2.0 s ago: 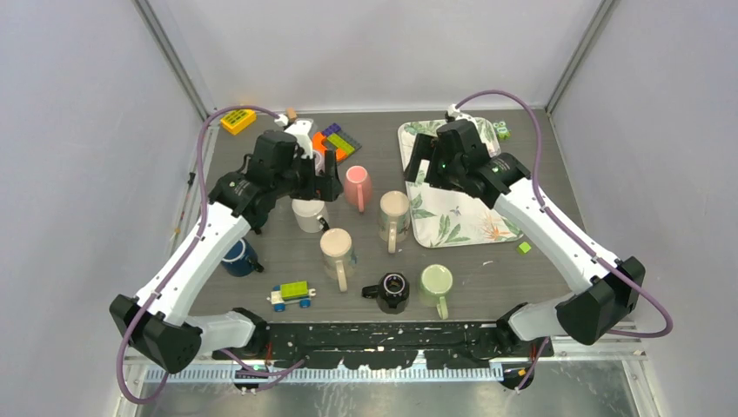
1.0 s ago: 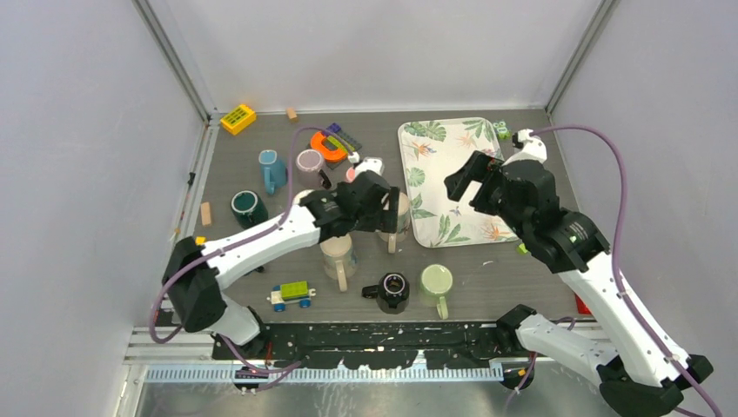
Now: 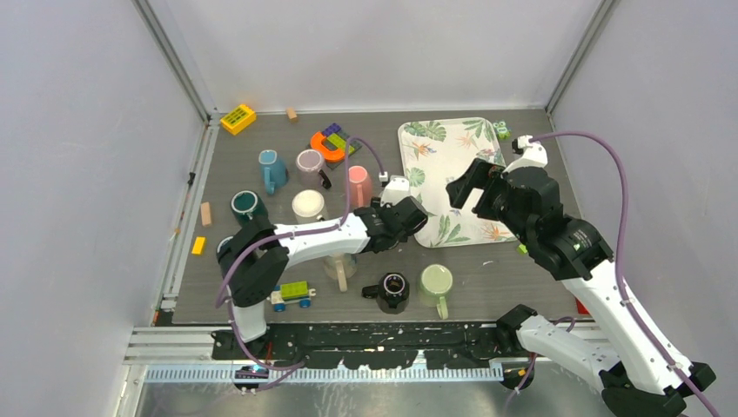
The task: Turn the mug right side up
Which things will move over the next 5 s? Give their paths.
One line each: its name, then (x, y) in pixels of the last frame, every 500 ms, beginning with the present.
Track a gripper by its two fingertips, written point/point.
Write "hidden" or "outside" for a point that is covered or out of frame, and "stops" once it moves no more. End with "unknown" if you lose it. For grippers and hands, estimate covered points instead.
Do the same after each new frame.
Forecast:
cream mug with coral pattern: (394, 218) (395, 216) (395, 202) (393, 161) (393, 137) (389, 119) (387, 114) (389, 116) (392, 117) (400, 127) (420, 145)
robot's left gripper: (381, 224)/(398, 226) (386, 222)/(389, 222) (387, 211)/(392, 211) (384, 174)/(388, 173) (383, 152)/(388, 151) (382, 139)/(386, 137) (378, 136)/(381, 134) (385, 135)/(387, 133) (388, 141)/(389, 139) (393, 152)/(396, 147) (393, 163)/(402, 152)
robot's right gripper: (449, 186)/(485, 194) (444, 189)/(479, 196) (432, 199)/(465, 207) (402, 193)/(428, 199) (387, 178)/(401, 186) (384, 150)/(384, 161) (386, 143)/(381, 152) (380, 150)/(378, 155) (380, 157)/(381, 159) (390, 166)/(393, 168) (414, 183)/(420, 185)

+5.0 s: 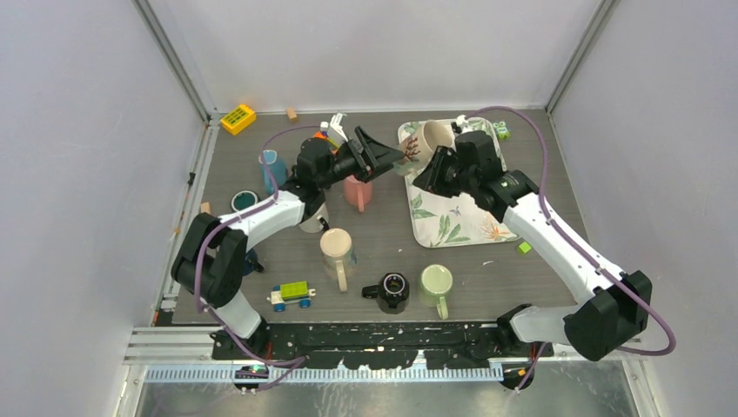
cream mug with coral pattern: (422, 146) (423, 162) (424, 176) (425, 173) (425, 170) (425, 175) (423, 182) (424, 192) (425, 203) (425, 208) (423, 208)
robot's left gripper: (393, 164)/(402, 153) (372, 162)/(391, 154) (362, 173)/(381, 162) (361, 180)/(377, 164) (362, 185)/(377, 169) (378, 189)/(393, 178) (368, 192)/(384, 184) (349, 197)/(366, 190) (342, 202)/(359, 195) stops
robot's right gripper: (415, 182)/(422, 184) (421, 174)/(428, 175) (420, 154)/(426, 155) (414, 148)/(420, 147) (419, 145)/(424, 145) (420, 144)/(426, 144) (415, 161)/(420, 161) (409, 170)/(414, 170) (402, 185)/(407, 183) (403, 191)/(413, 188) (396, 188)/(412, 185)

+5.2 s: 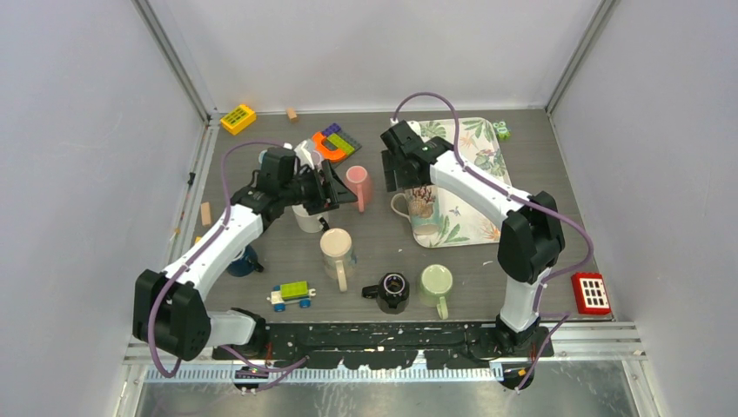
cream mug with coral pattern: (422, 208) (423, 207) (424, 206) (425, 204) (426, 203) (427, 202) (428, 200) (429, 199) stops
robot's left gripper: (339, 205)/(356, 197) (339, 205)/(356, 198) (344, 204)/(360, 195) (364, 195)/(382, 186) (381, 190)/(399, 182) (388, 182)/(406, 175) (393, 184)/(410, 177) (405, 179)/(416, 174) (410, 185)/(416, 181) (411, 185)/(415, 182) (417, 188)/(421, 186)
robot's right gripper: (396, 187)/(423, 182) (410, 191)/(443, 189) (408, 195)/(440, 194) (411, 200)/(441, 201) (419, 195)/(442, 202) (425, 191)/(442, 203) (429, 190)/(444, 203) (430, 189)/(445, 203) (430, 189)/(445, 203) (431, 188)/(447, 203) (433, 188)/(451, 205)

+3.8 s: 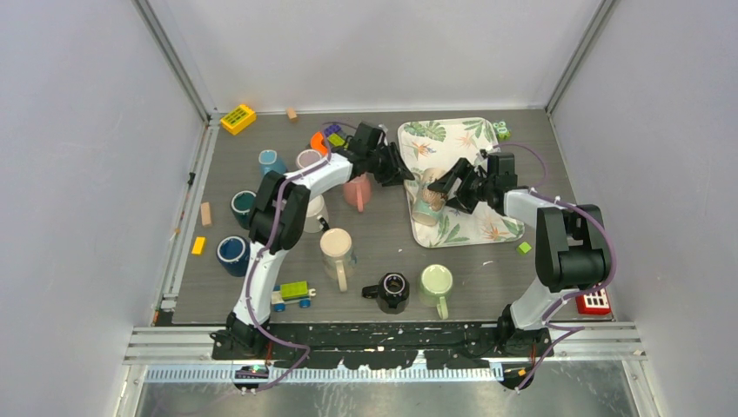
cream mug with coral pattern: (430, 198) (430, 196) (430, 194) (430, 192) (431, 190) (431, 188) (431, 186) (431, 184) (431, 182) stops
robot's left gripper: (408, 183)/(415, 178) (411, 184)/(415, 181) (415, 187)/(419, 184) (417, 188)/(421, 186) (417, 185)/(422, 183) (419, 179)/(425, 176) (414, 178)/(421, 175) (415, 175)/(422, 172) (417, 174)/(421, 173) (431, 165)/(435, 164) (429, 164)/(433, 164)
robot's right gripper: (430, 189)/(445, 203) (431, 188)/(446, 203) (432, 187)/(450, 204) (434, 190)/(450, 205) (432, 188)/(449, 203) (431, 181)/(447, 194) (423, 181)/(443, 190) (420, 182)/(439, 190) (419, 182)/(440, 190) (431, 172)/(457, 185) (437, 150)/(463, 166)

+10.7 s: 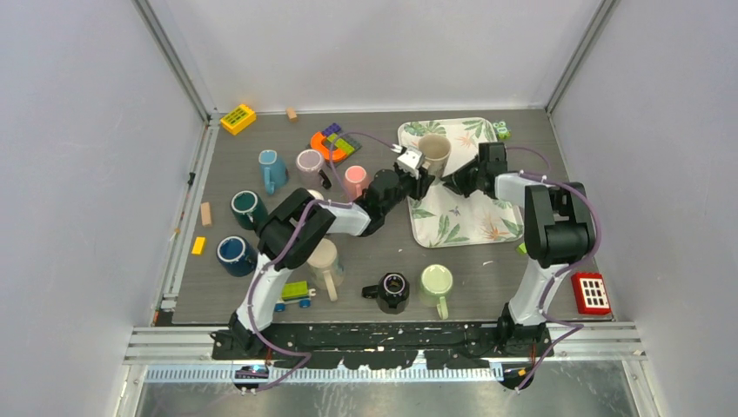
cream mug with coral pattern: (432, 155) (429, 149) (425, 142) (421, 136) (417, 129) stops
robot's left gripper: (425, 170)/(434, 175) (422, 158)/(431, 163) (423, 153)/(432, 157) (422, 146)/(431, 150) (417, 142)/(440, 155) (407, 149)/(432, 160) (398, 144)/(425, 154) (374, 159)/(406, 163) (345, 191)/(378, 196) (339, 208)/(371, 214) (344, 211)/(374, 218)
robot's right gripper: (442, 180)/(444, 184) (435, 162)/(437, 166) (430, 154)/(432, 159) (428, 146)/(430, 151) (428, 150)/(431, 155) (430, 148)/(433, 153) (440, 156)/(445, 164) (439, 163)/(461, 180) (434, 200)/(467, 211) (435, 238)/(472, 241) (426, 277)/(463, 275)

